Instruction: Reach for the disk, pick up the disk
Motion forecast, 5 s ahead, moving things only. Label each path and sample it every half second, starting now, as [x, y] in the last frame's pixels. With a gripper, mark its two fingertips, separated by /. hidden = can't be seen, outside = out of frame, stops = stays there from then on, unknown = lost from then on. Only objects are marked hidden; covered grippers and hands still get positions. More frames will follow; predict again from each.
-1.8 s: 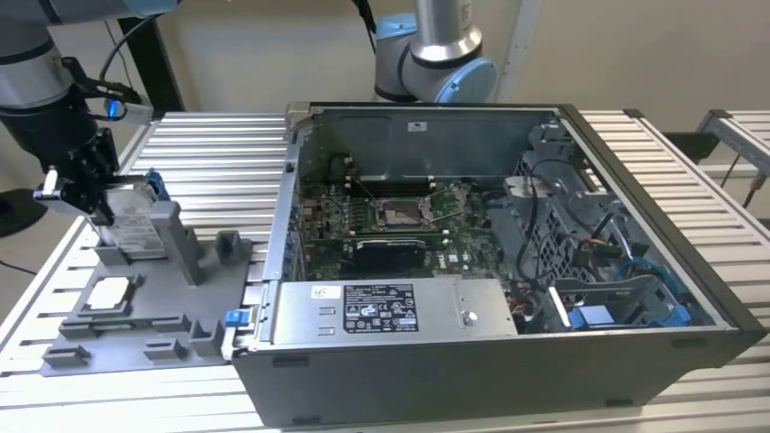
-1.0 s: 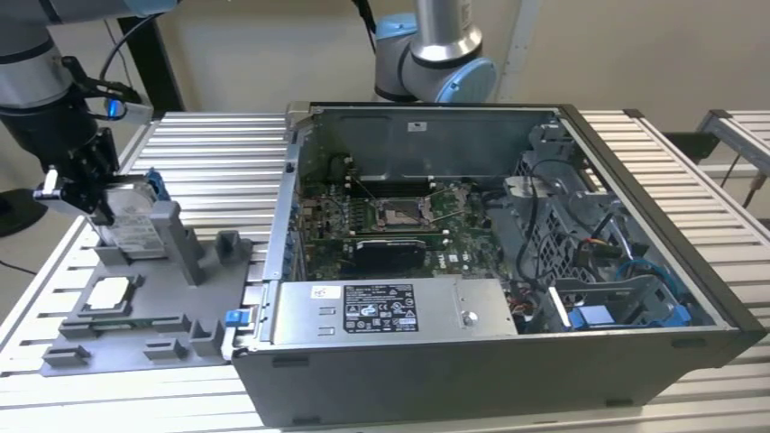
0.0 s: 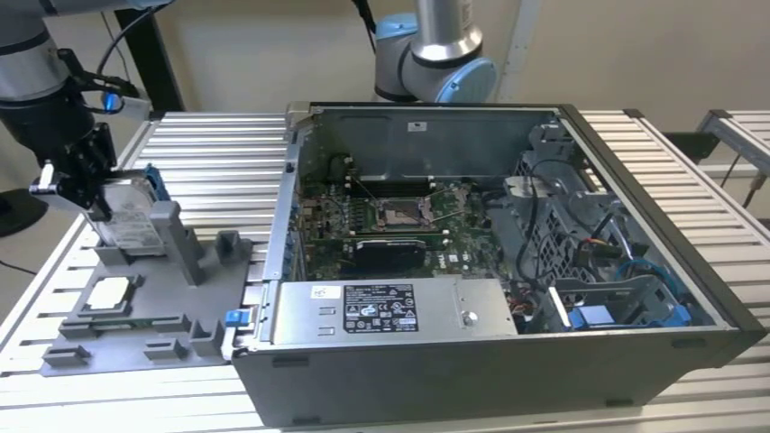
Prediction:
hard disk in blue caddy: [134, 214] [132, 212] [130, 208] [128, 205] [127, 202] [126, 199] [124, 196] [122, 193] [121, 190] [119, 187] [118, 184]
black robot gripper: [102, 219]/[107, 209] [101, 216]/[105, 207] [98, 214]/[103, 204] [96, 211]/[101, 201] [94, 208]/[99, 198] [92, 205]/[97, 196] [90, 202]/[95, 193] [87, 199]/[92, 189] [85, 196]/[90, 186] [83, 193]/[88, 183] [81, 190]/[86, 180]

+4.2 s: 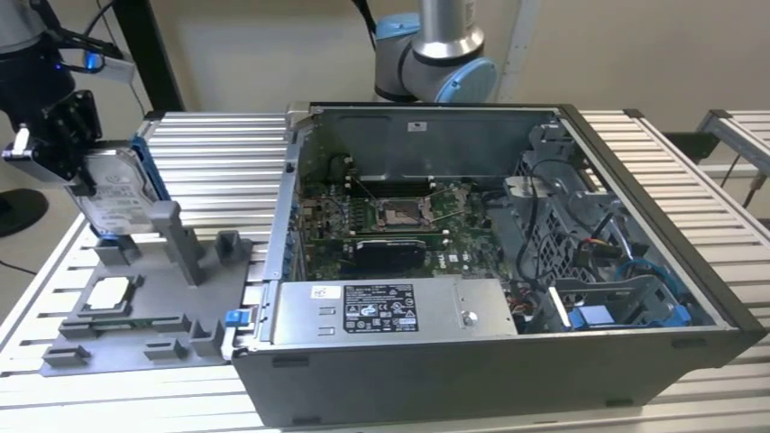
hard disk in blue caddy: [120, 189] [119, 186] [117, 183] [115, 180] [114, 177] [112, 174] [110, 170] [109, 167] [107, 164] [105, 161] [103, 158]
black robot gripper: [84, 195]/[89, 185] [82, 192]/[87, 182] [80, 189]/[85, 179] [78, 186]/[83, 176] [75, 183]/[81, 173] [73, 180]/[79, 170] [71, 176]/[77, 167] [69, 173]/[75, 163] [67, 169]/[73, 160] [65, 166]/[71, 156] [63, 162]/[69, 153]

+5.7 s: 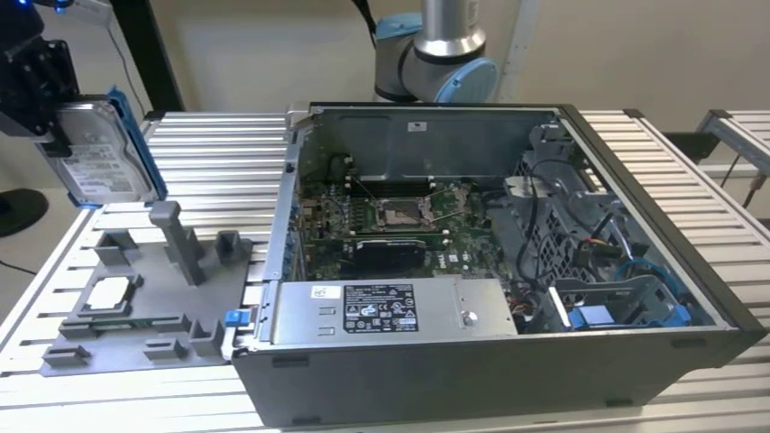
hard disk in blue caddy: [101, 152] [99, 148] [97, 145] [95, 141] [93, 137] [90, 133] [89, 131] [87, 128] [85, 124] [83, 120] [81, 117]
black robot gripper: [59, 156]/[65, 147] [57, 153]/[63, 144] [55, 150]/[61, 140] [52, 146]/[58, 137] [50, 142]/[56, 133] [47, 138]/[53, 129] [45, 135]/[51, 125] [43, 132]/[49, 122] [40, 129]/[46, 119] [38, 125]/[44, 116] [36, 122]/[42, 112]

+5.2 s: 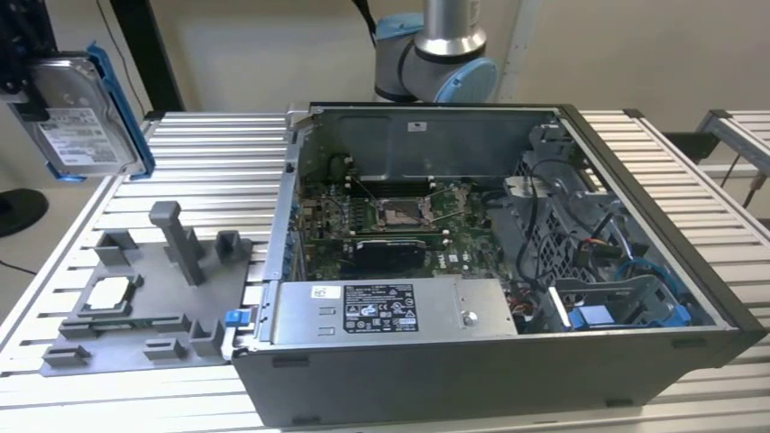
hard disk in blue caddy: [81, 115] [79, 112] [76, 108] [73, 103] [71, 99] [68, 94] [66, 89] [64, 84] [61, 80] [59, 76] [57, 72]
black robot gripper: [35, 120]/[41, 111] [33, 117]/[39, 108] [30, 113]/[36, 104] [28, 109]/[34, 100] [24, 104]/[31, 94] [21, 99]/[28, 89] [17, 93]/[24, 83] [14, 88]/[21, 78] [11, 83]/[18, 74] [8, 79]/[15, 69] [5, 75]/[13, 65]

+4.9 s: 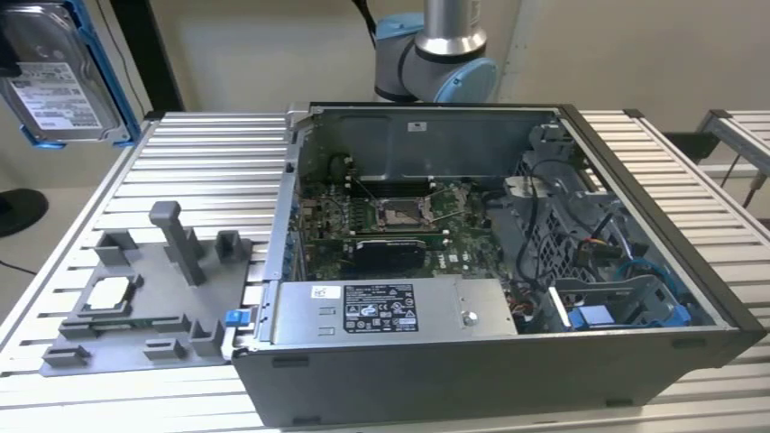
hard disk in blue caddy: [58, 73] [55, 69] [52, 65] [50, 61] [48, 57] [46, 53] [44, 49] [45, 47] [52, 47] [63, 47] [76, 47]
black robot gripper: [6, 76]/[13, 66] [3, 71]/[10, 62] [1, 67]/[8, 59] outside outside outside outside outside [0, 43]/[7, 36] [11, 43]/[18, 36] [24, 43]/[31, 36]

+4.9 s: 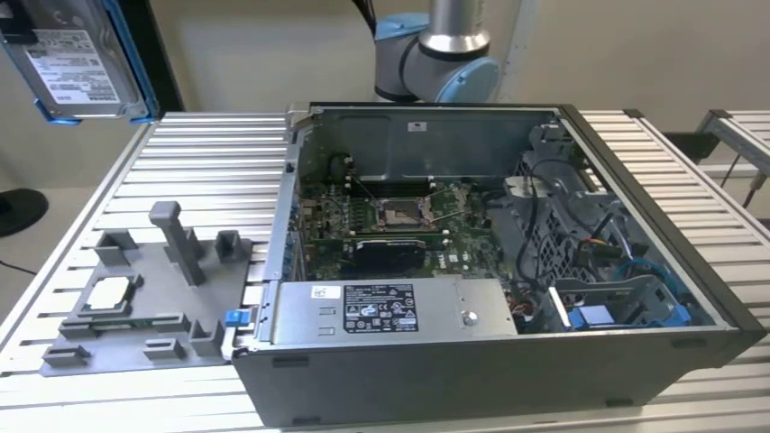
hard disk in blue caddy: [73, 47] [84, 47] [95, 47] [109, 47] [120, 47] [130, 47] [142, 47] [148, 47] [158, 47] [169, 47] [180, 47]
black robot gripper: [22, 43]/[29, 36] [34, 43]/[41, 36] [46, 43]/[54, 36] [61, 43]/[69, 36] [73, 43]/[80, 36] [84, 43]/[91, 36] [97, 43]/[103, 36] [103, 43]/[110, 36] [115, 44]/[122, 37] [128, 45]/[134, 37] [141, 45]/[146, 37]

